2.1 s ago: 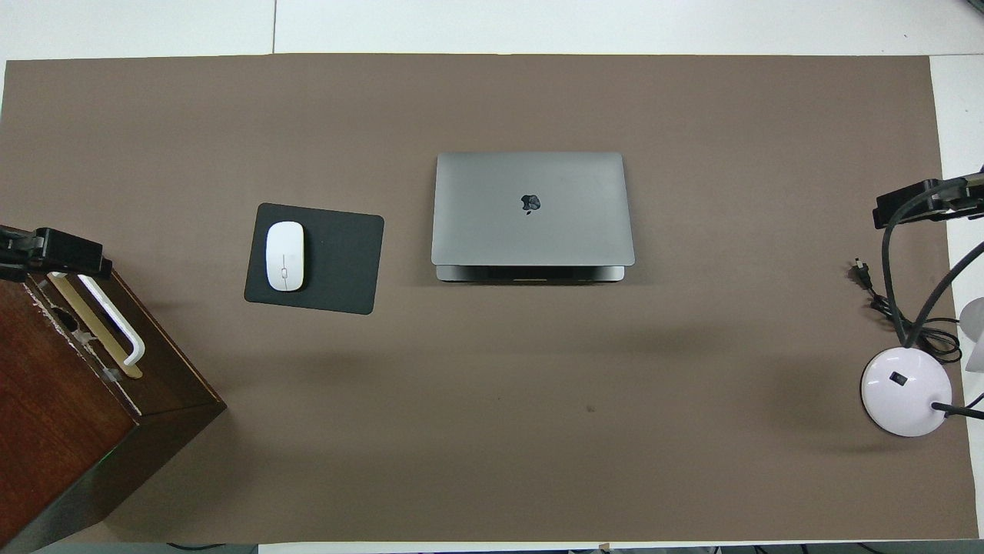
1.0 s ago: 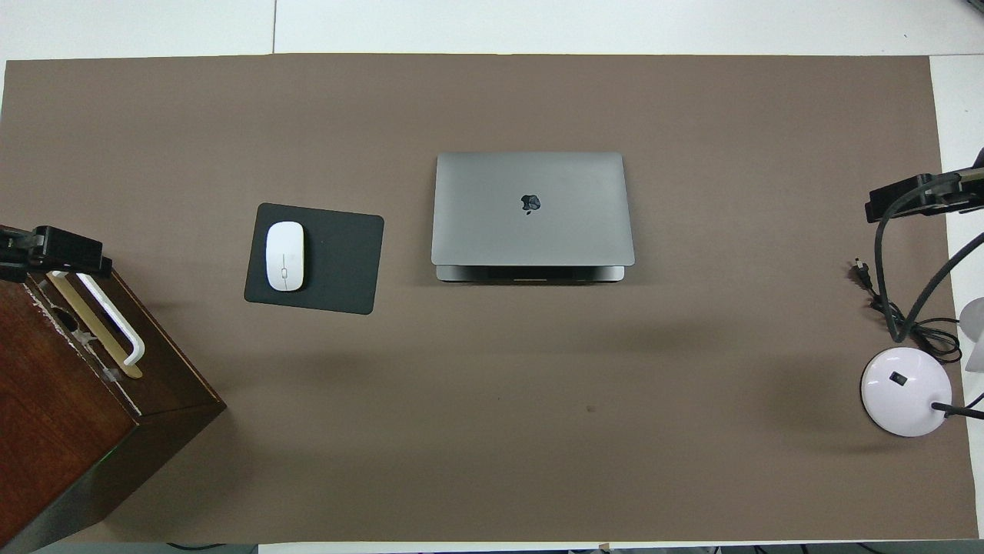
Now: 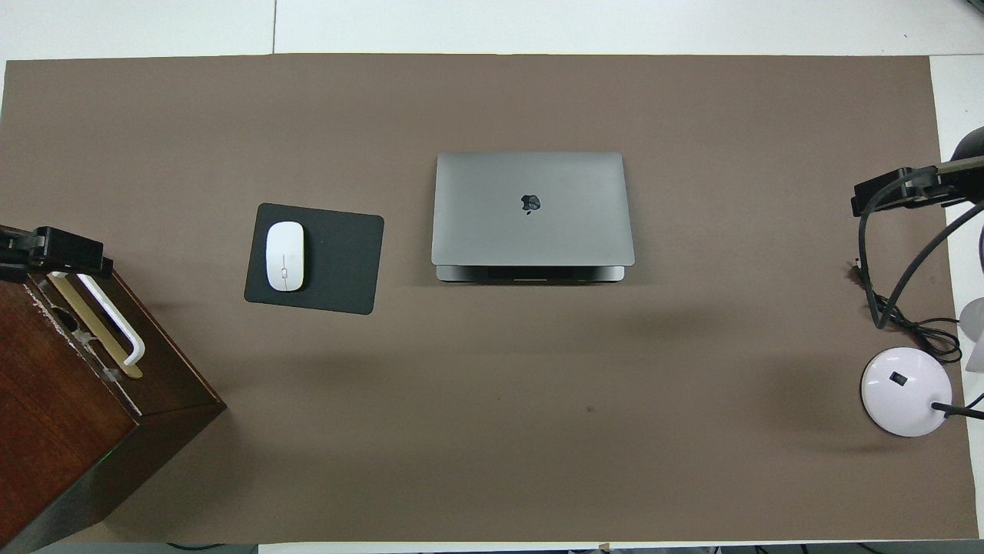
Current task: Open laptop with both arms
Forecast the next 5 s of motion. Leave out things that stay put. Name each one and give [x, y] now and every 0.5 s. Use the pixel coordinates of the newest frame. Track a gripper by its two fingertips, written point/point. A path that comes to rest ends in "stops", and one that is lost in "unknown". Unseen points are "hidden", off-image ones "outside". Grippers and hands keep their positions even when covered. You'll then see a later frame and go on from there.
robot's left gripper: [102, 268]/[21, 272] [117, 275]/[84, 277] [118, 263]/[117, 263] [197, 235]/[196, 235] [289, 256]/[288, 255] [354, 285]/[353, 285] [400, 284]/[399, 284] [416, 282]/[415, 282] [433, 281]/[433, 280] [441, 270]/[441, 270] [444, 263]/[443, 263]
robot's right gripper: [942, 197]/[859, 206] [940, 178]/[858, 187] [843, 152]/[766, 147] [724, 121]/[659, 91] [670, 85]/[619, 36] [605, 95]/[569, 45] [535, 132]/[505, 80] [511, 174]/[485, 130] [508, 212]/[481, 171] [482, 240]/[455, 200] [490, 266]/[463, 228]

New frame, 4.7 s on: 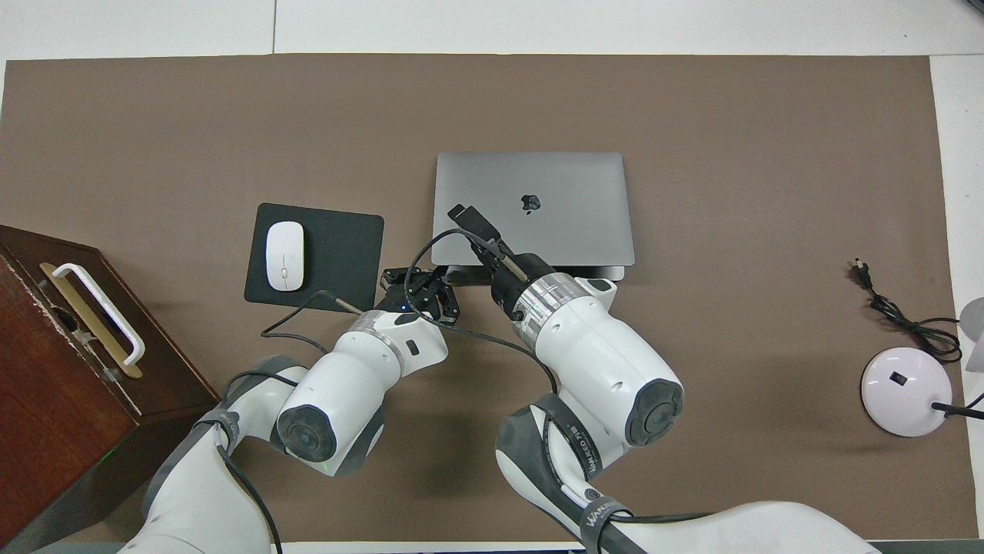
robot's right gripper: [482, 249]/[455, 209] [497, 275]/[470, 238] [514, 292]/[486, 256] [528, 287]/[500, 252] [542, 277]/[515, 244] [550, 274]/[523, 240] [551, 261]/[523, 227] [553, 252]/[524, 216] [561, 225]/[528, 181] [587, 187]/[551, 141] [611, 149]/[572, 101]

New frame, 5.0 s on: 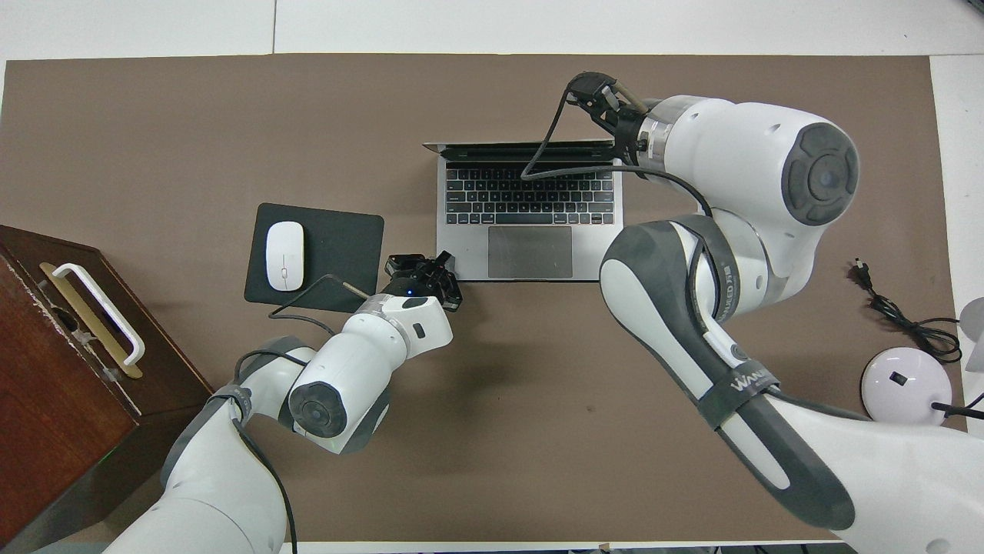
silver laptop: [532, 211] [533, 194] stops
robot's left gripper: [446, 254]/[445, 254] [446, 254]/[445, 254] [446, 254]/[445, 254] [446, 254]/[445, 254] [437, 243]/[437, 243] [429, 232]/[429, 232] [394, 232]/[394, 232] [361, 238]/[346, 234] [293, 235]/[223, 228] [173, 237]/[92, 236] [95, 240]/[10, 248]
robot's right gripper: [613, 144]/[574, 96] [616, 115]/[576, 66] [620, 93]/[579, 45] [622, 106]/[579, 58] [696, 130]/[639, 83] [880, 138]/[800, 126] outside/[932, 172] [973, 173]/[885, 181] [948, 184]/[863, 186] stops

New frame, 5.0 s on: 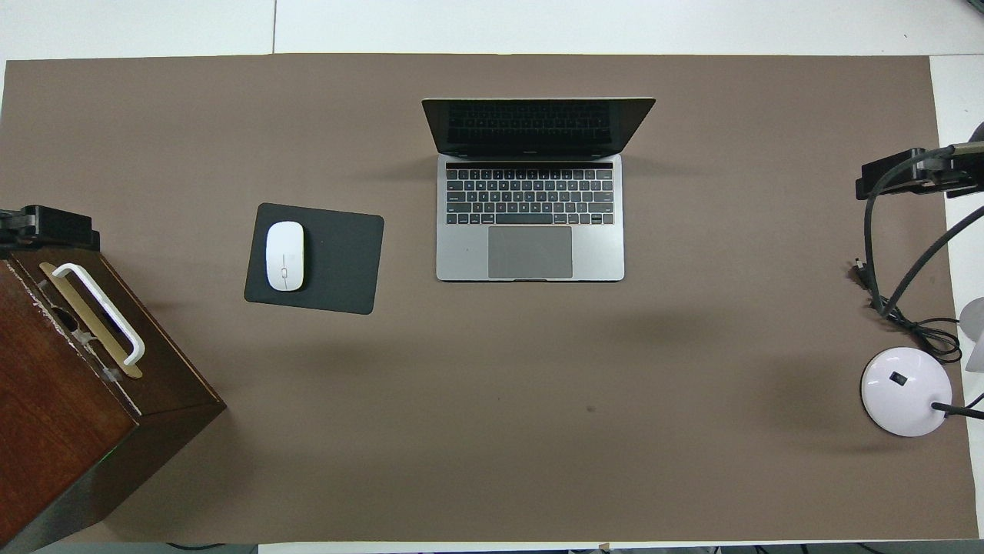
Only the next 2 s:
robot's left gripper: [87, 240]/[2, 248] [41, 261]/outside [67, 273]/outside [75, 278]/outside [72, 278]/outside

